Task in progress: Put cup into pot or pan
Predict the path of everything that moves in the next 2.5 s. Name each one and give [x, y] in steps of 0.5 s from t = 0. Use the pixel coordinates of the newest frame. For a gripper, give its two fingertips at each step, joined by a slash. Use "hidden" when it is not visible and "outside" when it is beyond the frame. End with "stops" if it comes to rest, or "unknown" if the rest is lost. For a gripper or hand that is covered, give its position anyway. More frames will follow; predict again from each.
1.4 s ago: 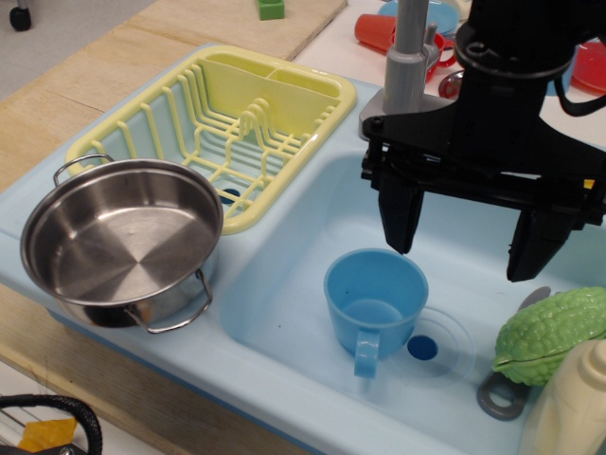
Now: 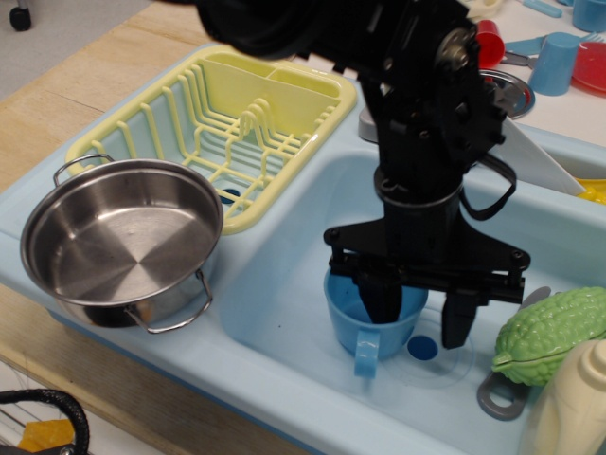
blue plastic cup: [375, 305] [335, 245] [294, 184] [234, 132] [151, 153] [108, 208]
black gripper: [385, 320]/[453, 346] [353, 253]/[410, 283] [320, 186]/[367, 221] [267, 127]/[307, 166] [178, 139]/[223, 180] [143, 182]/[206, 196]

